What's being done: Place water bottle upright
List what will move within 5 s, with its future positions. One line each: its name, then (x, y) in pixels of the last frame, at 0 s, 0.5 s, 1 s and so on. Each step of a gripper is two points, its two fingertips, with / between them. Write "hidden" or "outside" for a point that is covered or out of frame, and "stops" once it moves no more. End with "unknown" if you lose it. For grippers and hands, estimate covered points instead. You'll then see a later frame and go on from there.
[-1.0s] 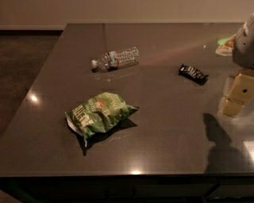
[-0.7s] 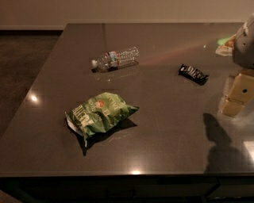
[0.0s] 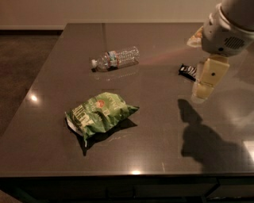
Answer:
robot gripper: (197, 102)/(194, 90) (173, 88)/(170, 77) (156, 79)/(153, 69) (144, 75)/(141, 65) (138, 74)/(133, 63) (133, 73)/(127, 62) (130, 74)/(122, 60) (128, 74)/(116, 59) (124, 75)/(112, 59) (118, 72)/(112, 61) (114, 69)/(111, 60)

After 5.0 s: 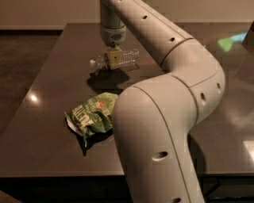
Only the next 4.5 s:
clear plastic water bottle: (117, 59) (117, 53) (115, 49) (113, 47) (113, 47) (115, 46) (117, 46) (119, 46) (118, 47) (116, 47)
robot gripper: (114, 69)/(111, 60) (112, 61)/(110, 52) (109, 56)/(107, 46) (103, 53)/(102, 44) (102, 51)/(102, 42) (104, 48)/(104, 40) (107, 46)/(109, 38) stops

